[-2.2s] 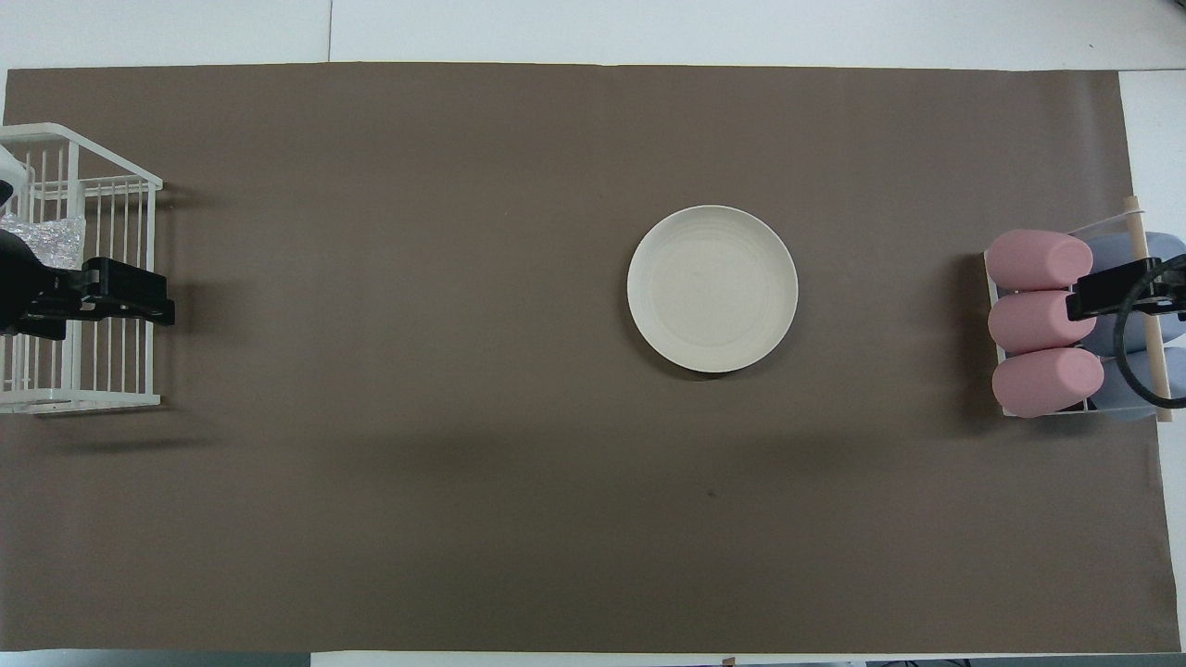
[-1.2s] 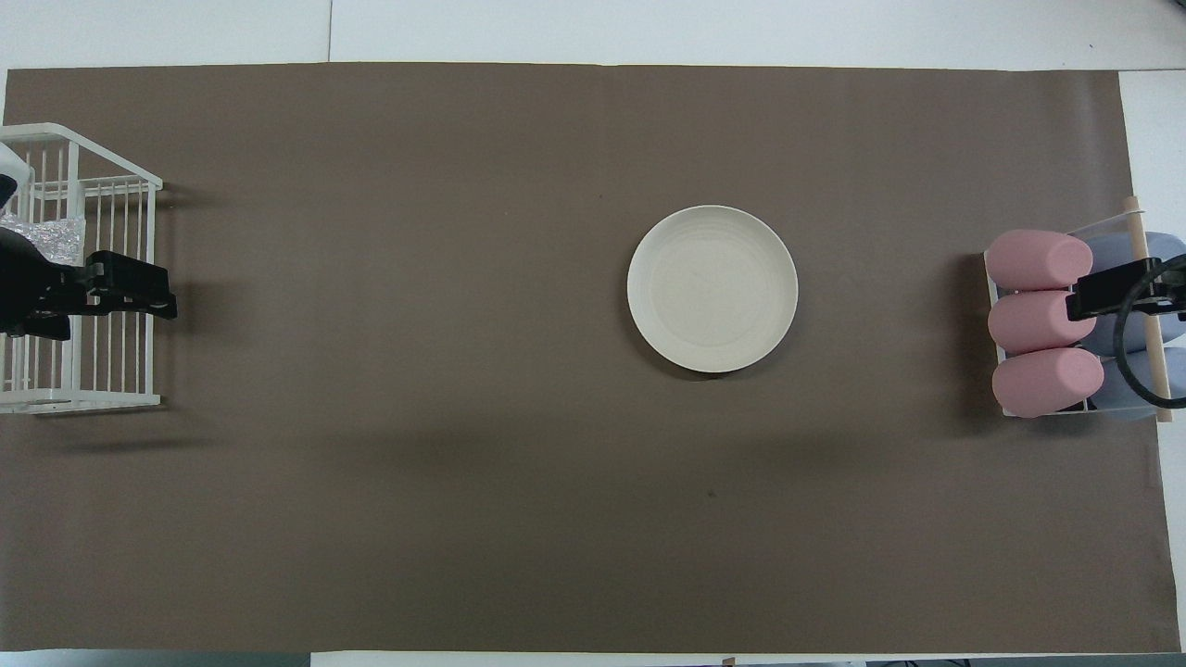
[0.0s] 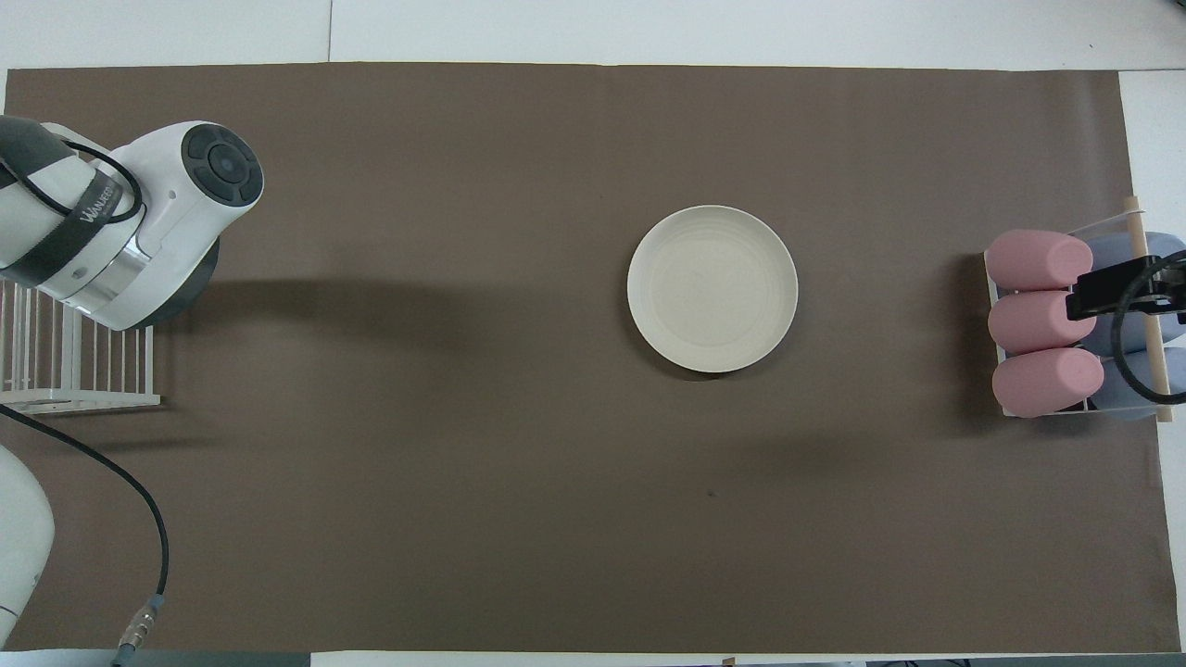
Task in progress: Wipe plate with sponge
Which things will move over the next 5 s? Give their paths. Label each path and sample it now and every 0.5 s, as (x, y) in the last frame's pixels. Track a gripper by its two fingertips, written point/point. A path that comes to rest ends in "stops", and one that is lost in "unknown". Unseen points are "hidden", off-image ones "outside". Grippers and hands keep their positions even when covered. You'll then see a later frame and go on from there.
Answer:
silver mesh sponge: hidden hidden hidden hidden (51, 270) (252, 303) (406, 321) (518, 379) (557, 409) (564, 420) (556, 425)
robot's left gripper: (96, 236)/outside (66, 230)/(6, 219) (42, 223)/(38, 223) (37, 216)/(33, 216) (130, 246)/(125, 247) (218, 245)/(215, 247) (378, 274)/(376, 277) (495, 345)/(494, 347) (533, 376)/(532, 377) stops
robot's right gripper: (1180, 310)/(1075, 307) (1175, 317)/(1070, 308) (1154, 324)/(1051, 300) (1085, 339)/(998, 284) (1046, 380)/(974, 301) (1037, 395)/(963, 314) (963, 392)/(918, 290) (768, 405)/(749, 297) (649, 425)/(640, 319) (596, 482)/(587, 383) (584, 492)/(573, 401)

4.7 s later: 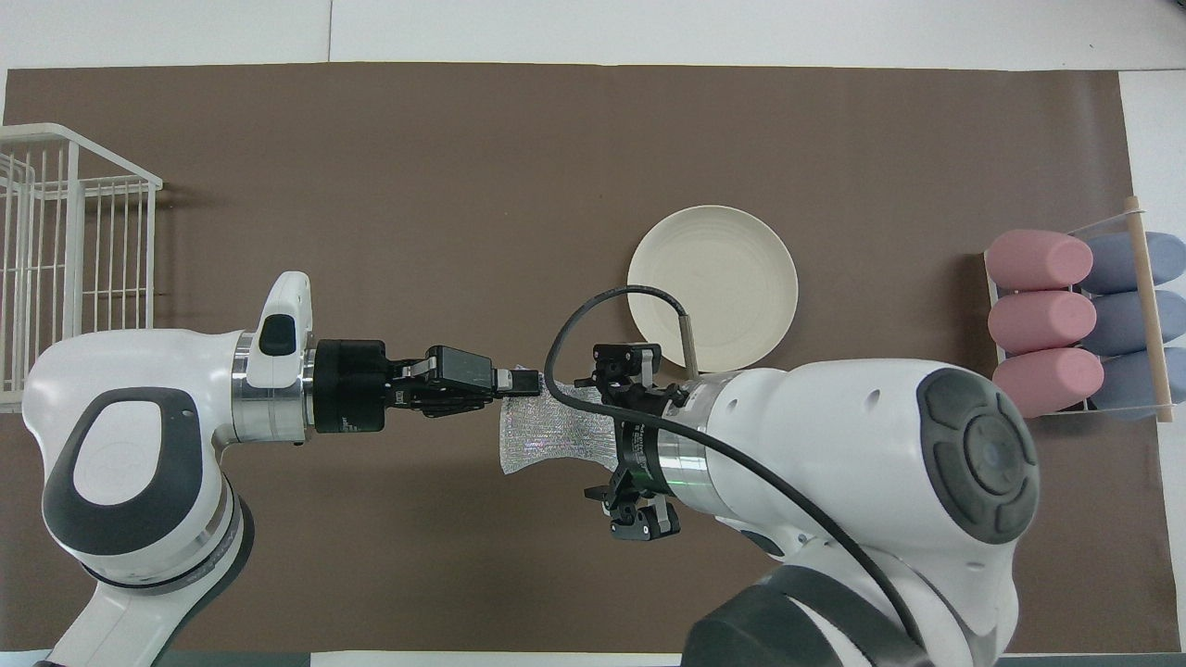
silver mesh sponge: (563, 422) (551, 427) (541, 434) (541, 434) (541, 439) (624, 412) (687, 344) (696, 341) (702, 336) (736, 318) (694, 328)
robot's left gripper: (533, 379)/(533, 380) (532, 382)/(531, 383) (533, 387)/(532, 389) (530, 388)/(529, 390) (521, 379)/(510, 401) (514, 376)/(501, 403) (494, 389)/(469, 408) (420, 408)/(370, 416) (337, 409)/(271, 405) (313, 400)/(246, 398) (313, 398)/(246, 396)
robot's right gripper: (596, 484)/(586, 386) (578, 473)/(571, 412) (573, 442)/(572, 440) (572, 442)/(572, 440) (572, 443)/(572, 441) (646, 413)/(646, 411) (718, 328)/(718, 327) (717, 337)/(716, 336) (716, 323)/(716, 322) (758, 303)/(757, 302) (700, 320)/(700, 319)

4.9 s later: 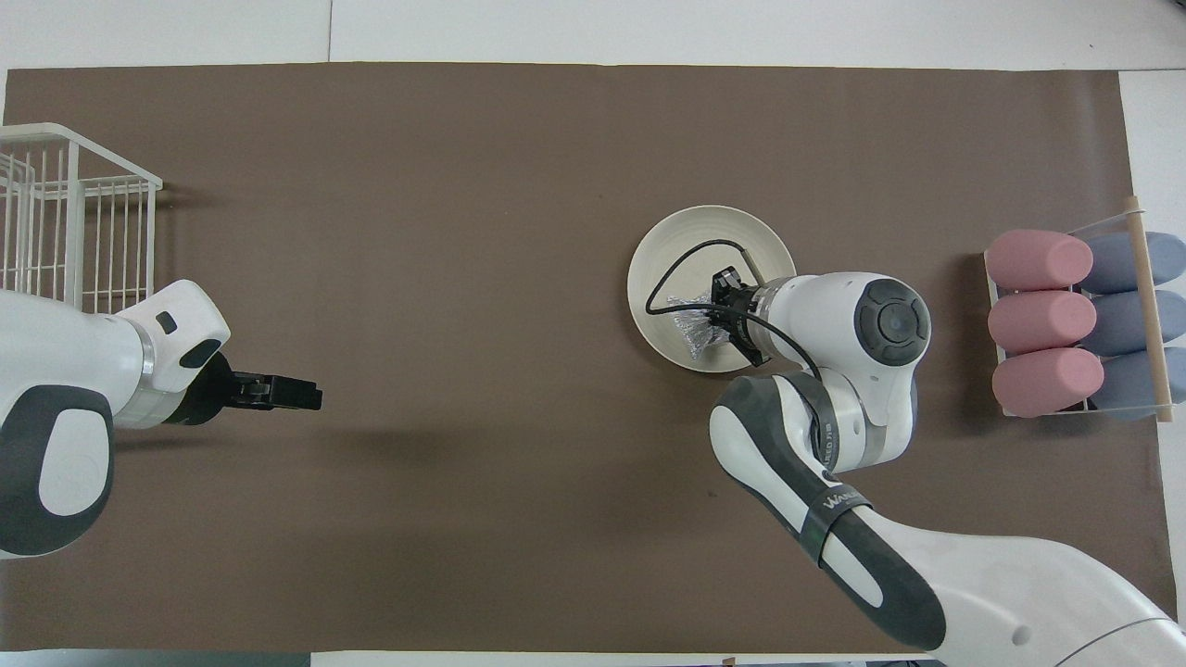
silver mesh sponge: (700, 328) (672, 328) (727, 306) (656, 315) (654, 308) (604, 305) (526, 328) (485, 344) (487, 340) (490, 335) (496, 334)
robot's left gripper: (313, 398)/(246, 396) (313, 396)/(246, 395) (348, 383)/(289, 394) (382, 355)/(341, 382) (387, 347)/(351, 378) (396, 327)/(373, 367) (441, 331)/(424, 369) (468, 351)/(446, 368) (489, 354)/(466, 365) (485, 357)/(483, 358) (484, 355)/(482, 356)
robot's right gripper: (715, 315)/(715, 314) (700, 313)/(699, 312) (743, 294)/(742, 293) (672, 311)/(671, 310) (675, 297)/(675, 296) (647, 282)/(646, 281) (543, 331)/(543, 330) (524, 336)/(524, 335) (524, 333)/(524, 331) (525, 330)/(525, 329) (533, 328)/(530, 319)

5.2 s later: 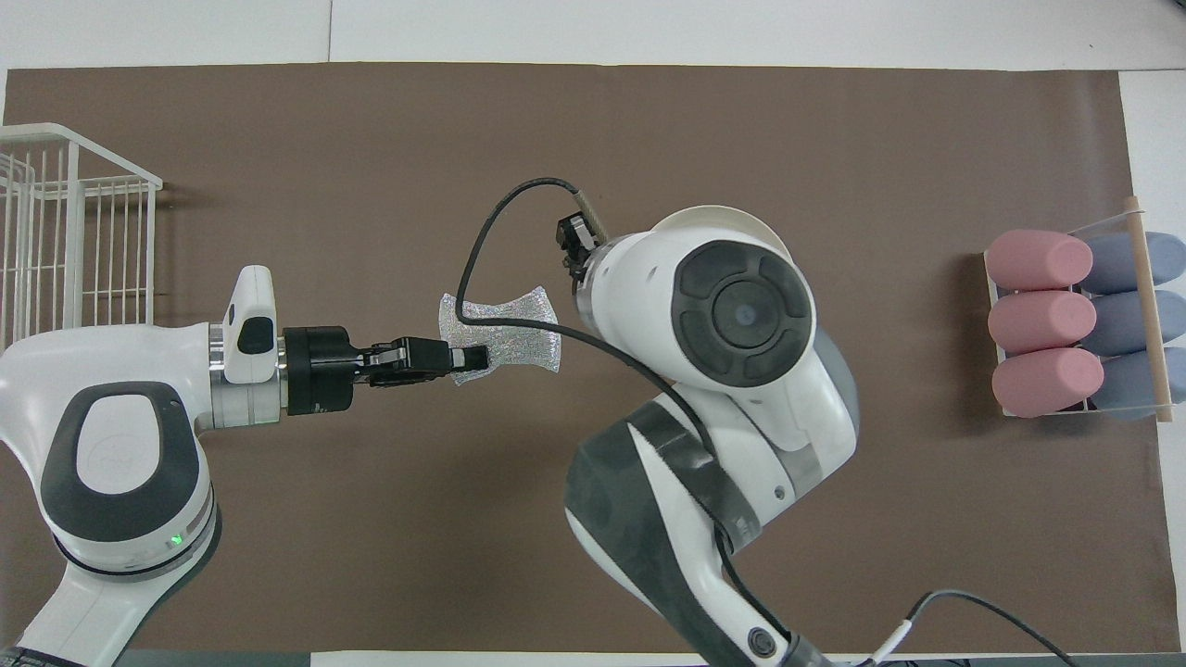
silver mesh sponge: (500, 333) (492, 334) (400, 330) (299, 319) hidden hidden hidden (38, 232) (48, 232) (52, 232) hidden
robot's left gripper: (482, 354)/(480, 355) (468, 362)/(465, 364) (396, 350)/(391, 352) (294, 338)/(287, 338) (163, 334)/(155, 334) (43, 289)/(34, 287) (19, 261)/(11, 259) (24, 267)/(17, 265) (48, 268)/(38, 265) (94, 273)/(13, 250) (103, 269)/(6, 250)
robot's right gripper: (587, 307)/(569, 267) (828, 262)/(758, 210) (1005, 267)/(911, 249) (1140, 302)/(1031, 298) (1144, 305)/(1038, 298) (1145, 292)/(1043, 288) (1149, 289)/(1047, 284) (1165, 285)/(1061, 285) stops

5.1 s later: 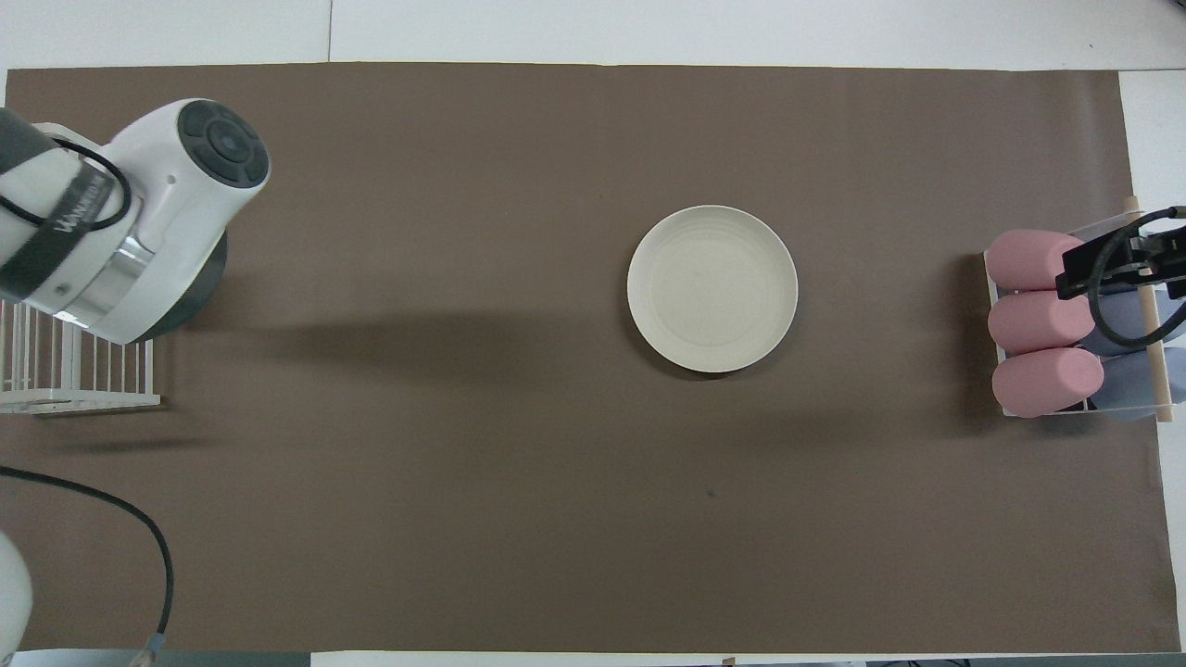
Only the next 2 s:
robot's left gripper: (89, 266)/outside (70, 268)/outside (131, 316)/(29, 335) (173, 306)/(75, 323) (173, 300)/(73, 316)

